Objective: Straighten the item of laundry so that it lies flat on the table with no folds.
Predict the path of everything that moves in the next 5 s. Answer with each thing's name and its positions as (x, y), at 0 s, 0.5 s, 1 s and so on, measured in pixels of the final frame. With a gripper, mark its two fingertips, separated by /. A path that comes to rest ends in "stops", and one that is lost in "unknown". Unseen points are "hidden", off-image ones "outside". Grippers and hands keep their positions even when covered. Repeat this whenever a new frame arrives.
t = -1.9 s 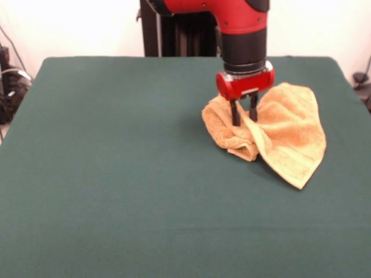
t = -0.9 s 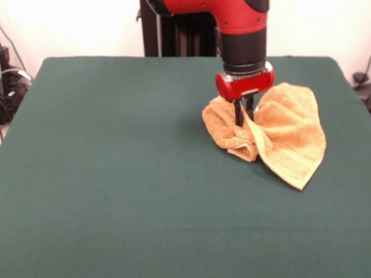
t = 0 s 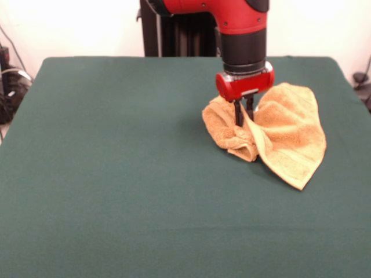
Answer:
orange towel: (271, 131) (271, 131) (269, 124) (269, 119) (268, 118) (265, 115) (248, 94) (235, 80) (221, 79) (211, 83) (203, 84)
gripper: (249, 126)/(249, 126) (249, 126)/(249, 126) (252, 118)/(251, 118) (262, 105)/(262, 105) (265, 105)/(265, 105) (265, 101)/(265, 101) (257, 65)/(256, 65) (250, 43)/(250, 43) (236, 41)/(235, 41) (219, 45)/(218, 45) (211, 45)/(211, 45)

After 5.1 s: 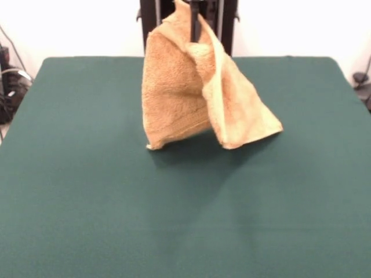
orange towel: (202, 85) (208, 90) (231, 95) (246, 116) (265, 140) (281, 153) (286, 155) (285, 158) stops
gripper: (205, 45)/(205, 45) (214, 52)/(213, 53) (247, 63)/(247, 63) (261, 88)/(260, 88) (290, 124)/(290, 124) (314, 138)/(313, 139) (324, 142)/(324, 142) (347, 131)/(331, 144) (367, 119)/(351, 132) (358, 110)/(341, 121) (275, 115)/(248, 124)

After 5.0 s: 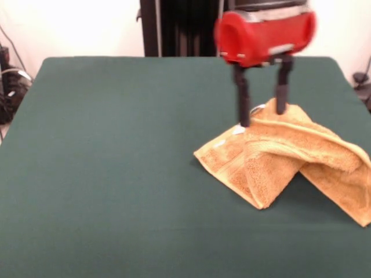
gripper: (268, 115)/(241, 124) (216, 124)/(181, 131) (217, 136)/(183, 144) (219, 139)/(186, 148) (205, 139)/(172, 147) (184, 156)/(153, 163) (180, 179)/(152, 186) (181, 176)/(154, 182) (184, 147)/(159, 152) (184, 130)/(156, 133) (185, 139)/(156, 142)

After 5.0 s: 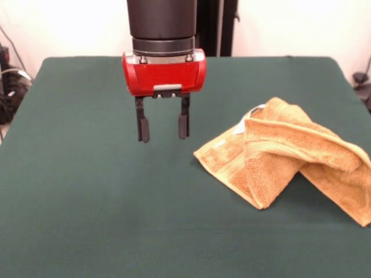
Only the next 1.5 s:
gripper: (184, 138)/(155, 141) (191, 140)/(163, 143) (202, 139)/(175, 141) (209, 143)/(184, 146)

